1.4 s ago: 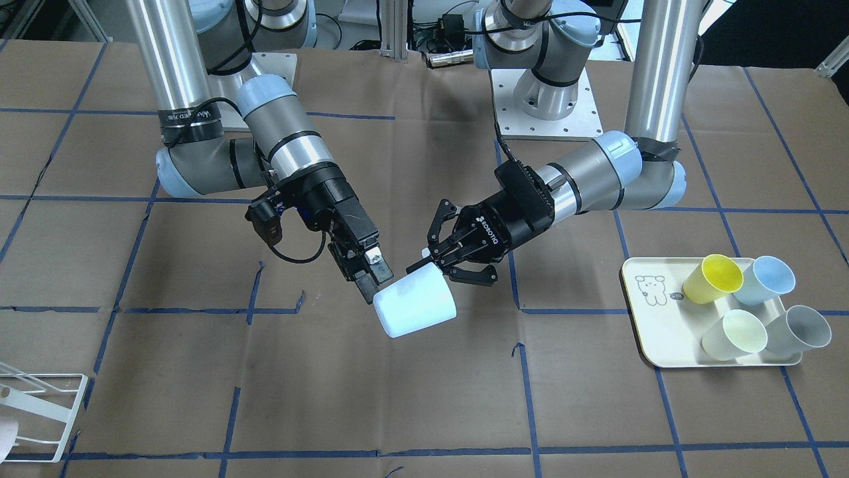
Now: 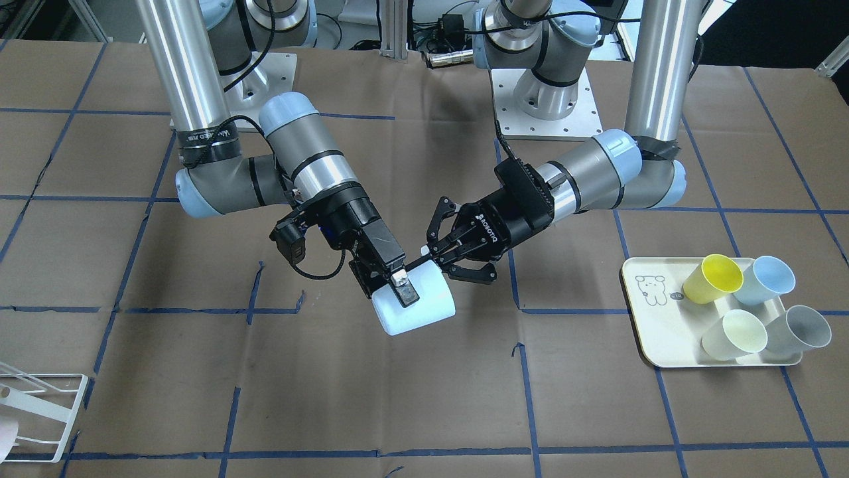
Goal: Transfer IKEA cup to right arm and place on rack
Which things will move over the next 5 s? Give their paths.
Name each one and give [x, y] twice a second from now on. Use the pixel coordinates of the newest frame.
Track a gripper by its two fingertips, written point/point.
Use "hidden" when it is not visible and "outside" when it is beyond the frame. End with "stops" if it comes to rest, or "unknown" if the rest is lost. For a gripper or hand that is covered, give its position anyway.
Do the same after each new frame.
pale blue plastic cup: [414, 300] [414, 299] [415, 297] [416, 296] [417, 293] [417, 291] [378, 302] [315, 320] [218, 331] [126, 336] hidden
robot's left gripper: [408, 274]/[406, 272] [407, 271]/[406, 270] [407, 271]/[406, 269] [408, 271]/[406, 269] [416, 283]/[402, 258] [451, 296]/[414, 237] [501, 291]/[459, 236] [556, 292]/[510, 242] [615, 322]/[564, 285] [632, 344]/[576, 327] [622, 324]/[562, 322]
robot's right gripper: [410, 303]/[398, 317] [413, 301]/[401, 315] [410, 300]/[400, 314] [412, 302]/[404, 314] [415, 301]/[406, 313] [415, 300]/[406, 312] [397, 302]/[386, 317] [335, 319]/[312, 339] [232, 341]/[195, 356] [83, 341]/[33, 340] outside

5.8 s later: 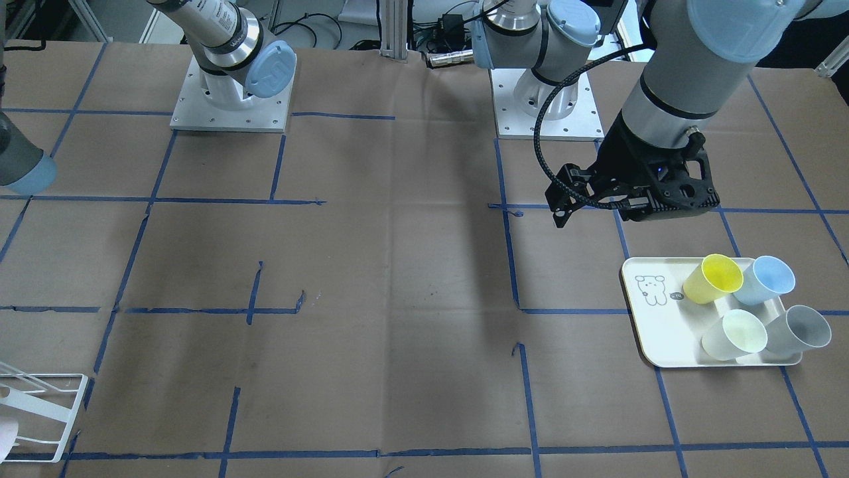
robot's left gripper: [618, 218]/[560, 225] [619, 202]/[560, 208] [619, 197]/[559, 203] stops

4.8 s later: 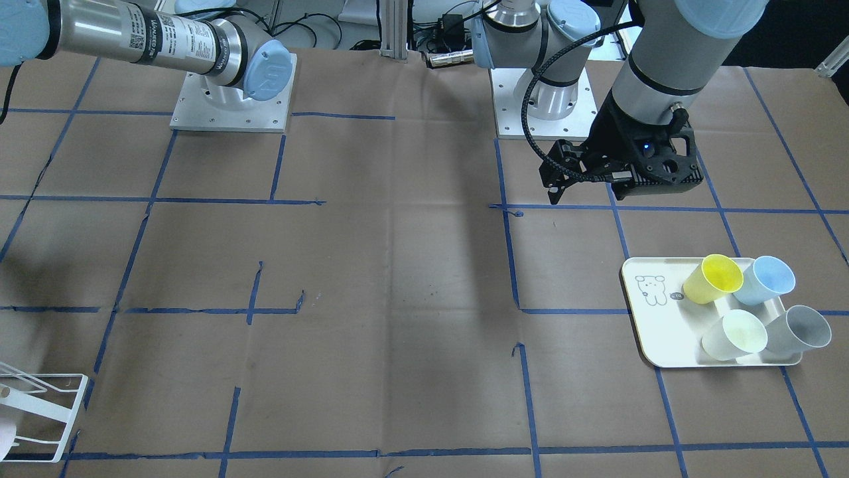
robot's right gripper: outside outside outside outside outside outside [74, 194]/[3, 206] [172, 180]/[96, 183] [247, 166]/[173, 176] [259, 171]/[188, 178] [246, 171]/[176, 175]

